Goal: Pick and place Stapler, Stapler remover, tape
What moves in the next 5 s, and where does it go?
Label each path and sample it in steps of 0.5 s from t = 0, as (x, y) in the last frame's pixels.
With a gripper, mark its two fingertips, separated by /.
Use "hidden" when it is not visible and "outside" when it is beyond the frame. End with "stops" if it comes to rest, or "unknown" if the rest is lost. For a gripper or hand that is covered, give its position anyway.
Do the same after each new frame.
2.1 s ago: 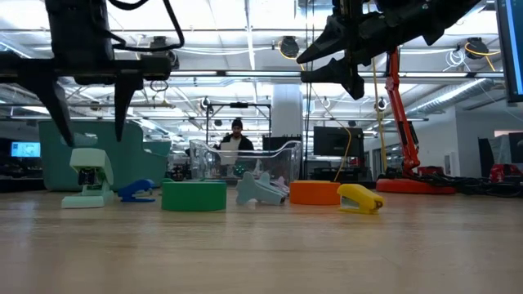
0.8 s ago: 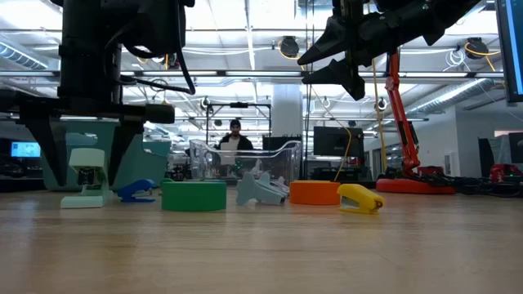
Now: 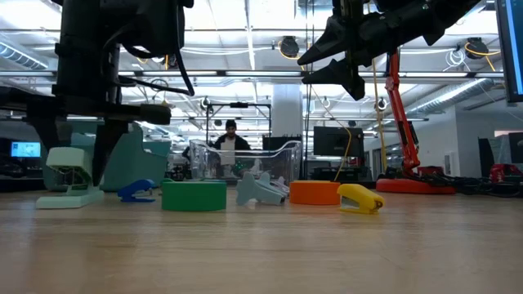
mint green stapler: (69, 179) (69, 169) (70, 122) (123, 36) (128, 44) hidden hidden hidden hidden hidden hidden
robot's left gripper: (63, 183)/(87, 184) (58, 182)/(82, 184) (71, 132)/(93, 131) (139, 33)/(153, 26) (128, 54)/(140, 53) (118, 78)/(129, 79) (110, 120)/(121, 122) (107, 136)/(118, 139) (98, 158)/(107, 164) (111, 166)/(120, 170) (120, 170)/(129, 174)

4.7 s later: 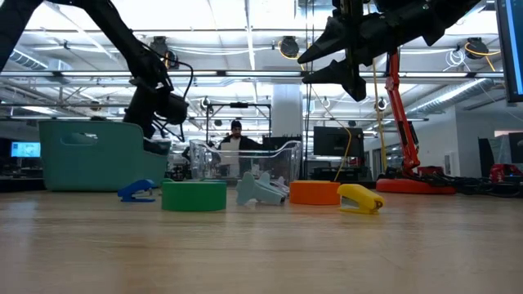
robot's left gripper: (116, 169)/(125, 173) (118, 169)/(129, 174) (98, 158)/(124, 171) (121, 113)/(152, 111) (162, 93)/(190, 79) (184, 118)/(208, 108) (197, 139)/(214, 135) (189, 158)/(195, 157) (177, 170)/(177, 174) (177, 174)/(176, 178) (175, 189)/(171, 196)

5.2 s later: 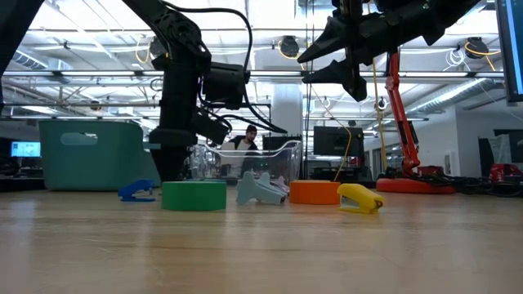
small dark green stapler: hidden hidden (166, 167) (166, 100) (142, 97) (142, 111) (142, 123) hidden hidden hidden hidden
robot's left gripper: (175, 190)/(171, 196) (172, 193)/(170, 195) (163, 171)/(162, 171) (166, 105)/(170, 104) (143, 103)/(148, 103) (140, 108)/(145, 107) (145, 136)/(150, 137) (145, 158)/(150, 158) (139, 160)/(144, 161) (129, 166)/(135, 167) (123, 170)/(131, 171)

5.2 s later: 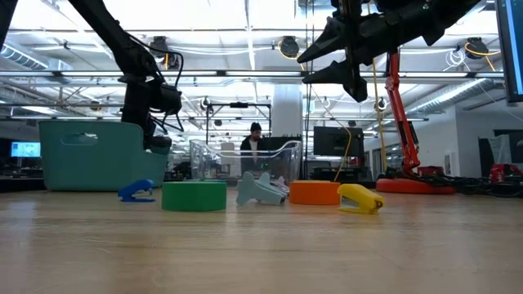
small blue stapler: (136, 191) (136, 191) (136, 191) (136, 191) (136, 191) (136, 191) (136, 191) (136, 191) (136, 191) (135, 190) (133, 162)
robot's left gripper: (122, 169)/(132, 172) (143, 133)/(159, 131) (171, 88)/(183, 78) (152, 92)/(147, 81) (153, 136)/(144, 135) (154, 162)/(144, 166) (148, 170)/(136, 175) (142, 182)/(127, 187) (142, 197)/(129, 203) (147, 200)/(143, 201) (152, 162)/(151, 162)

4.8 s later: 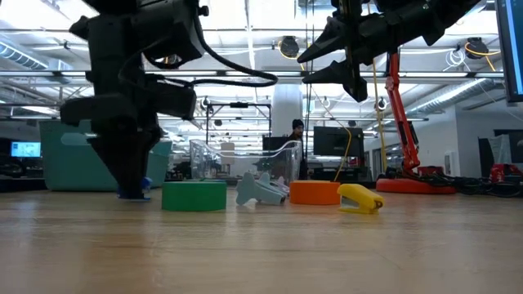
small blue stapler: (134, 189) (133, 122) (133, 74) (139, 96) (145, 118) (150, 136) hidden hidden hidden hidden hidden
robot's left gripper: (142, 195)/(139, 196) (164, 94)/(165, 93) (125, 81)/(129, 82) (129, 97)/(133, 98) (137, 117)/(142, 118) (149, 145)/(153, 146) (148, 165)/(152, 166) (147, 175)/(151, 176) (152, 175)/(157, 176) (149, 173)/(160, 176) (151, 139)/(166, 139)

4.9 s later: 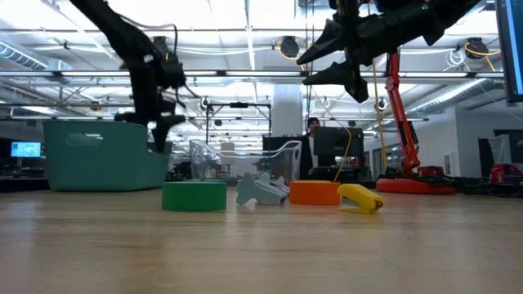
robot's left gripper: (149, 150)/(163, 152) (177, 91)/(190, 81) (188, 68)/(200, 48) (186, 124)/(194, 113) (188, 137)/(197, 127) (191, 139)/(201, 129) (191, 139)/(201, 129) (191, 139)/(200, 129) (189, 140)/(197, 131) (194, 141)/(202, 135) (197, 172)/(195, 176)
robot's right gripper: (299, 65)/(305, 82) (299, 65)/(305, 82) (299, 65)/(305, 82) (301, 68)/(306, 84) (337, 63)/(337, 77) (380, 64)/(374, 79) (390, 70)/(383, 84) (394, 82)/(387, 97) (395, 67)/(388, 82) (400, 71)/(394, 86) (400, 67)/(393, 82)

